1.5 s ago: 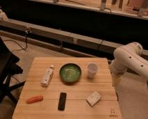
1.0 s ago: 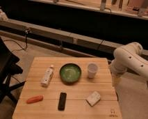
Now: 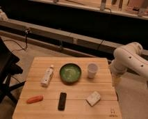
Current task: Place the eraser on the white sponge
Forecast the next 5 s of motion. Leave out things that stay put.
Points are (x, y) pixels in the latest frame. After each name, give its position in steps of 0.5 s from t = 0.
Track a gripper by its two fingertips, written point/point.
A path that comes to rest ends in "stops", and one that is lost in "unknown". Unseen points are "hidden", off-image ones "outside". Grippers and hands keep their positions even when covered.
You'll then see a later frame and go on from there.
robot's right gripper: (114, 86)/(110, 69) (114, 86)/(110, 69) (114, 86)/(110, 69) (109, 86)/(104, 69) (107, 86)/(102, 70) (101, 87)/(96, 70) (96, 87)/(91, 71) (92, 87)/(85, 72) (87, 88)/(80, 72) (84, 88)/(76, 73) (81, 89)/(73, 74)

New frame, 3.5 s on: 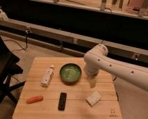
robot's right gripper: (92, 87)/(85, 72) (87, 88)/(80, 72) (84, 88)/(76, 73) (81, 89)/(73, 74) (78, 90)/(71, 75) (76, 90)/(68, 76) (75, 91)/(67, 77) (76, 92)/(63, 81) (75, 96)/(59, 87) (73, 100)/(57, 93) (72, 104)/(57, 96)

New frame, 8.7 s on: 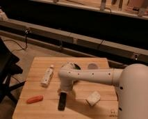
black eraser: (62, 101) (62, 101) (62, 101) (62, 101) (64, 102) (66, 100) (69, 94) (72, 90) (76, 91) (79, 90) (81, 91)
robot's right gripper: (74, 99)/(59, 93) (74, 99)/(59, 93) (72, 100)/(57, 95) (72, 103)/(58, 98) (69, 102)/(63, 100) (68, 98)/(67, 97) (72, 90)/(71, 90) (75, 89)/(74, 88) (78, 88)/(78, 87) (82, 89)/(82, 89) (85, 90)/(84, 89)

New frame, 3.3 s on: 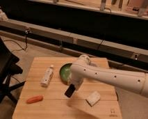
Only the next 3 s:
black eraser: (71, 90) (74, 91) (77, 90) (80, 90) (83, 92) (86, 93) (87, 93)
robot's right gripper: (74, 88)/(72, 87) (77, 89)/(77, 89) (81, 89)/(80, 88) (84, 89)/(83, 88) (86, 90)/(85, 90) (89, 91)/(88, 90) (92, 92)/(92, 91)

